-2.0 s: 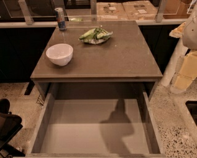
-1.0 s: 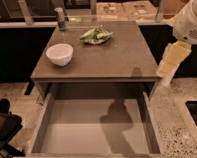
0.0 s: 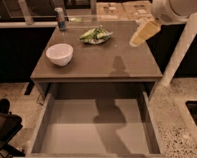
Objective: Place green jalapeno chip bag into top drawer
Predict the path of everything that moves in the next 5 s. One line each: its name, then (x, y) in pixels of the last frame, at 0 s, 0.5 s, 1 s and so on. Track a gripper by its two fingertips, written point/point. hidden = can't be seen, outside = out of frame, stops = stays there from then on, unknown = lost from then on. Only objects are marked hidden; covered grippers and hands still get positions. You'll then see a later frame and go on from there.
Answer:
robot gripper with yellow fingers: (132, 44)/(153, 1) (126, 43)/(147, 2) (120, 41)/(141, 4) (111, 41)/(134, 6) (97, 42)/(124, 9) (88, 41)/(112, 15) (84, 41)/(108, 18) (85, 42)/(106, 21) (85, 44)/(104, 25) (87, 42)/(104, 25) (89, 40)/(104, 26)

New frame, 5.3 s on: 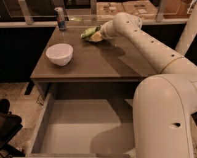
green jalapeno chip bag: (95, 34) (95, 33) (95, 33) (96, 32) (97, 27) (99, 22) (102, 18) (107, 22) (114, 36) (112, 38) (108, 46)
robot gripper with yellow fingers: (91, 39)/(103, 27) (93, 37)/(101, 29) (94, 36)/(99, 31) (94, 35)/(98, 31) (96, 30)/(99, 26) (97, 24)/(101, 21) (101, 21)/(104, 18) (106, 26)/(109, 22) (113, 40)/(117, 34) (112, 42)/(116, 36) (107, 50)/(111, 44)

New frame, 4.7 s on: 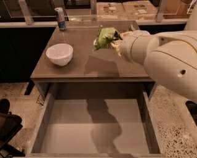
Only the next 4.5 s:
green jalapeno chip bag: (112, 38) (109, 50) (110, 63) (116, 80) (116, 96) (118, 106) (117, 113) (117, 114) (117, 114) (117, 126)
robot gripper with yellow fingers: (111, 43)/(116, 37) (108, 54)/(113, 47) (111, 66)/(117, 58) (119, 83)/(125, 74) (122, 98)/(127, 89) (121, 107)/(125, 98) (119, 114)/(123, 105) (119, 114)/(122, 106) (119, 114)/(122, 106) (117, 120)/(121, 106)

